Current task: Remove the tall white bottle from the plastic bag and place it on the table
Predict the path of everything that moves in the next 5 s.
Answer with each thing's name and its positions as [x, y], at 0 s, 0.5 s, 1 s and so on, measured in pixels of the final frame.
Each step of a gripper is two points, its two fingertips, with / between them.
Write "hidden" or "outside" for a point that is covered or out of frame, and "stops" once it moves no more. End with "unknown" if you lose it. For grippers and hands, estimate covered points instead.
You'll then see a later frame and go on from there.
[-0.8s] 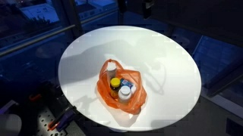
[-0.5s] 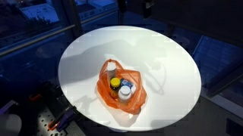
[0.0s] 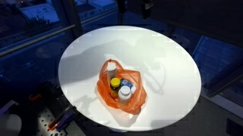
tall white bottle: [112, 75] [112, 75] [112, 75] [112, 75] [112, 75] [112, 75] [112, 75] [113, 75] [116, 65] [113, 45] [100, 37]
gripper: [145, 20]/[124, 15] [136, 38]/[118, 30] [128, 61]/[113, 51] [123, 76]/[110, 66] [121, 78]/[109, 67] [119, 75]/[107, 65] [118, 75]/[106, 66] [114, 75]/[109, 71] [118, 64]/[113, 61] [115, 41]/[109, 39] [101, 31]/[96, 30]

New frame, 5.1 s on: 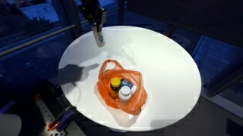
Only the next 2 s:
tall white bottle: [98, 36] [95, 49] [97, 55] [99, 57] [99, 57]
gripper: [100, 32]/[95, 31] [96, 47]/[92, 45] [98, 53]/[94, 51] [100, 55]/[95, 53] [105, 45]/[93, 41]

